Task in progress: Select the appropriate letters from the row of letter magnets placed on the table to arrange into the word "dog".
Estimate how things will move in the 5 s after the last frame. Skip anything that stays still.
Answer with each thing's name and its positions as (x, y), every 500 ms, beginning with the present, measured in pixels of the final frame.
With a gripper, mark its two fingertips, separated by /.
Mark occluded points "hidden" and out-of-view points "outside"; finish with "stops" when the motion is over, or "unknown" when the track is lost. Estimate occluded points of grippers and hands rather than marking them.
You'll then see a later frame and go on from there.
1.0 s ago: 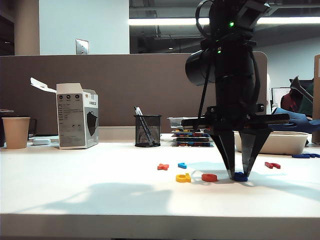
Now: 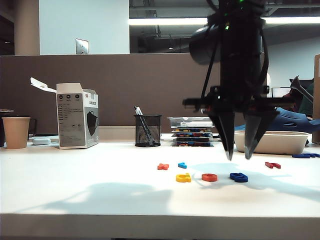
robot's right gripper: (230, 159)/(247, 158) (265, 70)/(274, 70) outside outside outside outside outside outside outside outside outside

